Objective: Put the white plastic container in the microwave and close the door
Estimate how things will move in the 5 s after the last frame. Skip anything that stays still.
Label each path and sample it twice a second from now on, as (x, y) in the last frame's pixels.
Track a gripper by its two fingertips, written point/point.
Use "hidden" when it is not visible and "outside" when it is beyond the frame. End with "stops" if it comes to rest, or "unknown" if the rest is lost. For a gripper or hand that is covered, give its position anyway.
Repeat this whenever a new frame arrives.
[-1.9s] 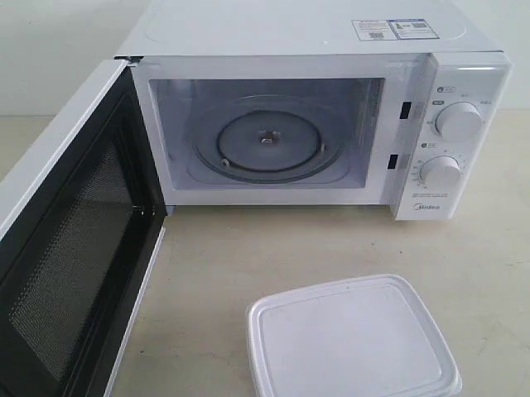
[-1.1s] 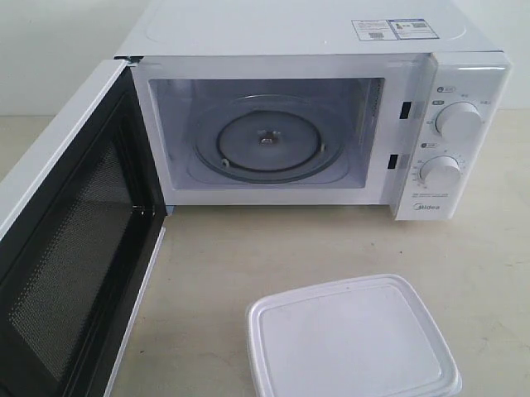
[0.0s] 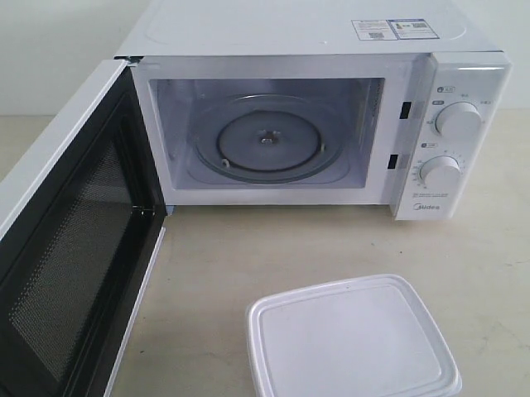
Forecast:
white plastic container: (351, 346) (351, 346) (351, 346) (351, 346) (344, 335) (342, 332) (323, 319) (315, 310) stops
robot's right gripper: outside (442, 281)/(442, 281) outside outside (421, 364)/(421, 364) (413, 375)/(413, 375) (416, 387)/(416, 387) (382, 261)/(382, 261) (386, 297)/(416, 327) (371, 355)/(394, 374) (398, 341)/(419, 359)

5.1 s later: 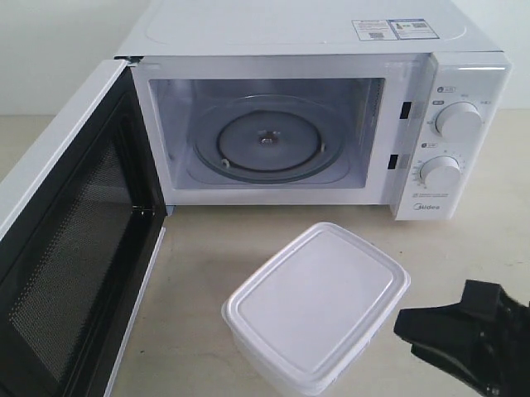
white plastic container: (315, 309) (315, 309) (315, 309) (315, 309) (300, 304) (291, 302) (311, 292) (301, 302) (298, 262) (293, 234) (292, 222)
robot's right gripper: (394, 325)/(411, 344) (379, 342)/(411, 376) (386, 322)/(412, 359) (370, 298)/(398, 336) (360, 312)/(389, 348) (351, 313)/(355, 318) (368, 285)/(373, 290) (362, 286)/(364, 288) (366, 241)/(368, 243) (365, 231)/(368, 234) (360, 238)/(362, 242)

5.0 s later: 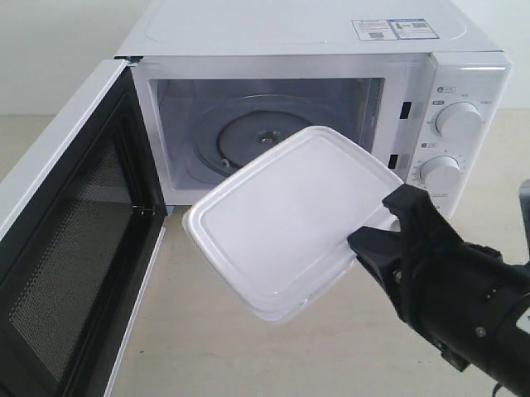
white plastic container: (292, 222) (264, 213) (261, 180) (257, 153) (254, 145) (265, 138) (264, 139) (263, 141) (263, 141) (264, 137) (266, 131)
robot's right gripper: (360, 238)/(362, 242) (317, 236)/(318, 239) (304, 187)/(305, 191) (292, 161)/(293, 164) (277, 159)/(277, 161) (289, 149)/(290, 152) (292, 131)/(298, 158) (268, 163)/(279, 177) (277, 205)/(277, 205) (252, 173)/(252, 173) (262, 138)/(262, 138)

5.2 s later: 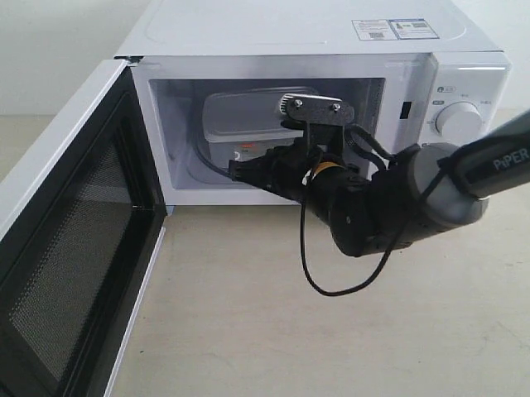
robot's right gripper: (268, 155)/(268, 155) (276, 218)/(276, 218) (300, 249)/(300, 249) (403, 316)/(403, 316) outside outside outside outside outside outside outside

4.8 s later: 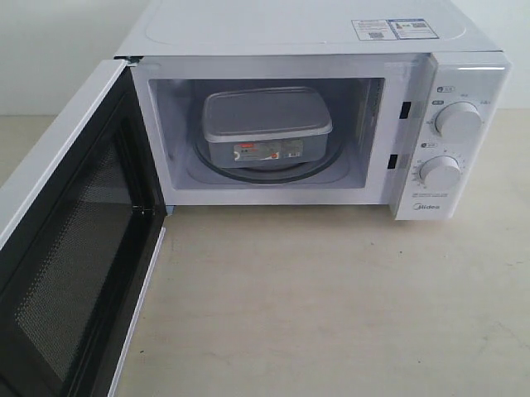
microwave door: (75, 253) (75, 253) (75, 253) (75, 253) (75, 253) (75, 253) (75, 254) (118, 248) (213, 229) (260, 216) (264, 213)
robot's left gripper: outside outside outside outside outside outside outside (68, 217)/(71, 217) (174, 178)/(176, 178) (130, 117)/(132, 118) (206, 169)/(208, 169)

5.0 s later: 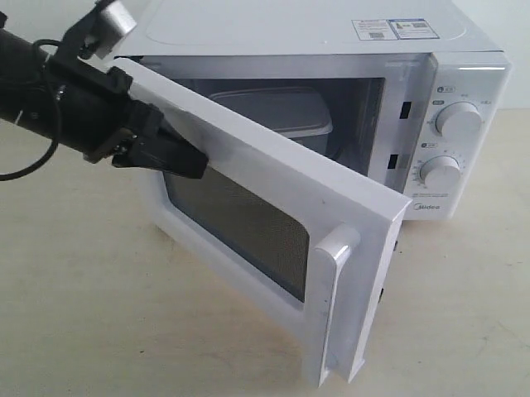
microwave door: (264, 213) (280, 177) (274, 152) (273, 149) (272, 147) (272, 147) (272, 147) (270, 140) stops
robot's left gripper: (206, 169)/(208, 169) (246, 125)/(248, 126) (177, 41)/(179, 42) outside outside outside outside outside outside outside outside
robot's right gripper: outside outside outside (498, 80)/(498, 80) (373, 104)/(373, 104) (352, 107)/(352, 107) (371, 84)/(371, 84) (338, 67)/(338, 67) (402, 54)/(402, 54) outside outside

